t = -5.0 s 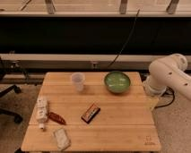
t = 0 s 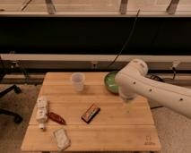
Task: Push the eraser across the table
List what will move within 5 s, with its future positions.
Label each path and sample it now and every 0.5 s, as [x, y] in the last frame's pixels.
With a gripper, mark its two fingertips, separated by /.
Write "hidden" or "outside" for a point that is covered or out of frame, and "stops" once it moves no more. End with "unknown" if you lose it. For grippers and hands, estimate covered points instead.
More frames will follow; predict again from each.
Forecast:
robot's right gripper: [127, 116]/[121, 94] [123, 117]/[118, 95] [121, 117]/[115, 96] [118, 117]/[112, 96] [116, 117]/[110, 96] [115, 117]/[109, 96] [113, 117]/[107, 97] [112, 117]/[105, 97] [110, 117]/[103, 98] [109, 117]/[101, 98] [107, 116]/[99, 98]

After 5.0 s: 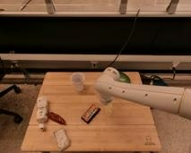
robot's right gripper: [107, 116]/[99, 98] [105, 116]/[97, 98] [104, 116]/[96, 98] [103, 117]/[95, 99] [102, 118]/[94, 100] [101, 118]/[94, 100] [101, 118]/[93, 100] [100, 119]/[92, 101] [99, 119]/[92, 101] [98, 119]/[91, 102] [97, 119]/[90, 102]

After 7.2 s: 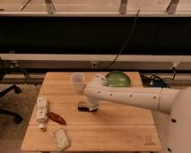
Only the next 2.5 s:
robot's right gripper: [90, 112]/[89, 111] [93, 111]/[93, 110] [94, 113]/[93, 112] [93, 113]/[92, 112] [90, 114]/[90, 113] [88, 115]/[88, 114]

